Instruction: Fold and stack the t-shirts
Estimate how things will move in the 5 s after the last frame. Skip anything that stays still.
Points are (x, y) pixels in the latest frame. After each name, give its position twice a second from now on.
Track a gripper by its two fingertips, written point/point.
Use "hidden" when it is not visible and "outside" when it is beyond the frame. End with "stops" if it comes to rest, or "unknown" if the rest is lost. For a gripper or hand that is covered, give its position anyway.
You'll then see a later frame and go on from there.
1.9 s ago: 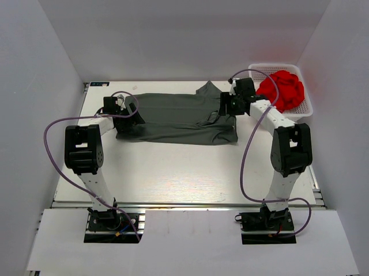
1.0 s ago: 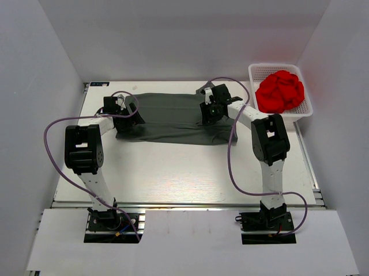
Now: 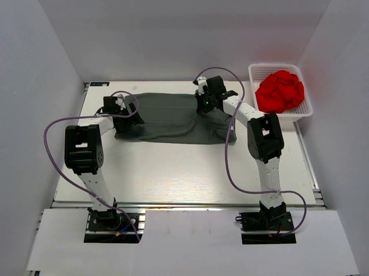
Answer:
robot's left gripper: (129, 129)/(142, 123) (125, 122)/(139, 116) (122, 120)/(132, 116) (124, 118)/(124, 118) (116, 118)/(116, 118) (114, 115)/(129, 108) (133, 134)/(146, 128) (132, 135)/(145, 129) (130, 135)/(143, 128) (130, 131)/(143, 125) (131, 132)/(145, 125)
robot's right gripper: (198, 111)/(198, 111) (192, 118)/(203, 111) (204, 127)/(219, 123) (212, 131)/(226, 130) (214, 128)/(228, 128) (213, 126)/(227, 125) (209, 127)/(221, 126) (206, 134)/(218, 132) (216, 126)/(230, 124) (209, 117)/(222, 114) (205, 128)/(216, 127)

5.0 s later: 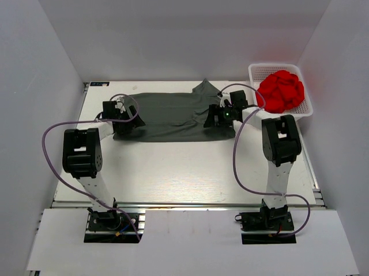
dark grey t-shirt: (176, 116) (183, 148) (183, 149) (183, 150) (183, 150) (183, 150) (183, 151) (183, 156) (183, 159) stops
robot's left gripper: (131, 131)/(145, 125) (131, 160)/(145, 152) (119, 121)/(133, 112) (125, 121)/(131, 118) (127, 125)/(129, 123) (130, 125)/(130, 125) (127, 122)/(127, 122) (125, 130)/(125, 130) (123, 142)/(123, 142) (110, 155)/(125, 144) (130, 142)/(144, 135)
robot's right gripper: (204, 127)/(216, 126) (212, 160)/(225, 159) (206, 109)/(220, 108) (208, 105)/(223, 104) (212, 105)/(227, 105) (216, 110)/(217, 110) (220, 115)/(220, 115) (229, 126)/(229, 126) (233, 144)/(234, 144) (225, 161)/(240, 162) (207, 138)/(219, 138)

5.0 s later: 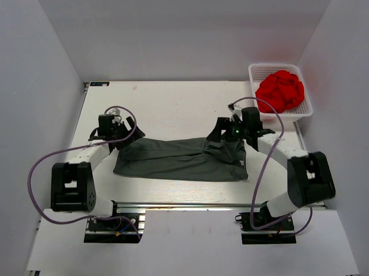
dark grey t-shirt: (183, 159) (183, 159) (181, 157) (182, 154) (183, 151) (184, 148) (195, 135) (199, 131) stops
robot's left gripper: (130, 142)/(144, 135) (133, 150)/(146, 142) (132, 154)/(146, 146) (158, 183)/(169, 178) (164, 174)/(175, 174) (150, 147)/(167, 146) (150, 153)/(167, 152) (163, 161)/(178, 162) (168, 170)/(176, 172) (174, 172)/(174, 172) (175, 174)/(175, 174)
robot's right gripper: (207, 138)/(219, 138) (202, 154)/(213, 154) (200, 145)/(211, 147) (187, 107)/(198, 105) (189, 105)/(203, 101) (189, 135)/(204, 134) (205, 107)/(218, 108) (207, 135)/(221, 135) (202, 178)/(214, 180) (206, 180)/(206, 180) (204, 183)/(204, 183)

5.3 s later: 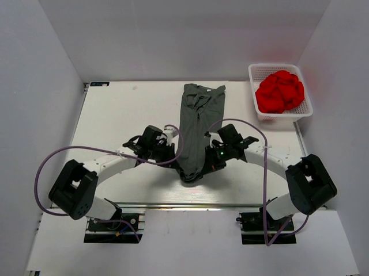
dark grey t-shirt: (199, 131) (200, 124) (200, 118) (202, 116) (201, 116) (201, 116) (201, 117) (201, 122) (199, 133) (200, 134) (200, 125)
robot's left gripper: (179, 167)/(179, 167) (185, 131)/(185, 131) (181, 113)/(181, 113) (183, 108)/(183, 108) (180, 96)/(191, 98) (175, 116)/(187, 119) (178, 136)/(183, 137) (180, 145)/(180, 145) (186, 138)/(186, 138) (189, 122)/(189, 122) (183, 106)/(183, 106)
robot's right gripper: (202, 173)/(202, 173) (208, 143)/(208, 143) (217, 125)/(217, 125) (218, 118)/(218, 118) (214, 101)/(226, 104) (214, 128)/(226, 131) (212, 142)/(219, 144) (216, 148)/(216, 148) (216, 144)/(216, 144) (223, 129)/(223, 129) (223, 110)/(223, 110)

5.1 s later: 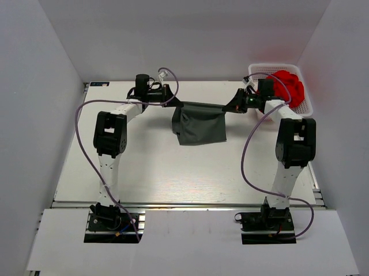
dark grey t-shirt: (200, 123) (202, 120) (202, 120) (203, 121) (204, 121) (207, 122) (207, 121) (206, 125) stops
robot's left gripper: (183, 105)/(183, 105) (167, 100)/(174, 97) (177, 114)/(189, 115) (178, 119)/(183, 119) (183, 123)/(185, 123) (185, 123)/(190, 122) (184, 115)/(189, 114) (179, 112)/(185, 111) (183, 110)/(190, 111) (186, 112)/(196, 115) (192, 119)/(193, 120)
robot's right gripper: (223, 109)/(223, 109) (216, 95)/(225, 99) (219, 112)/(232, 115) (224, 120)/(238, 122) (224, 123)/(238, 126) (224, 123)/(238, 125) (218, 120)/(231, 122) (216, 134)/(229, 136) (221, 132)/(235, 134) stops

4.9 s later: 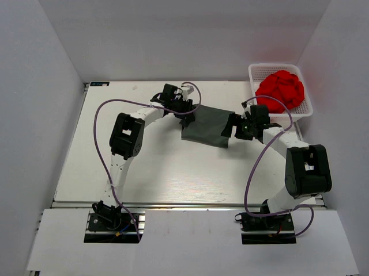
dark grey t-shirt: (206, 126) (207, 127) (207, 129) (201, 128) (182, 120) (143, 103) (120, 97) (114, 95) stops
robot's left gripper: (190, 118)/(195, 119) (195, 122)/(195, 122) (199, 114)/(199, 114) (190, 119)/(190, 119) (167, 113)/(167, 113) (127, 93)/(127, 93) (102, 90)/(102, 90) (98, 92)/(98, 91) (92, 94)/(104, 87) (90, 97)/(103, 90) (99, 106)/(101, 105)
robot's right gripper: (222, 134)/(236, 136) (222, 134)/(237, 136) (223, 134)/(237, 136) (223, 134)/(237, 136) (224, 133)/(238, 135) (224, 128)/(239, 130) (225, 126)/(239, 128) (225, 127)/(240, 130) (223, 129)/(238, 131) stops

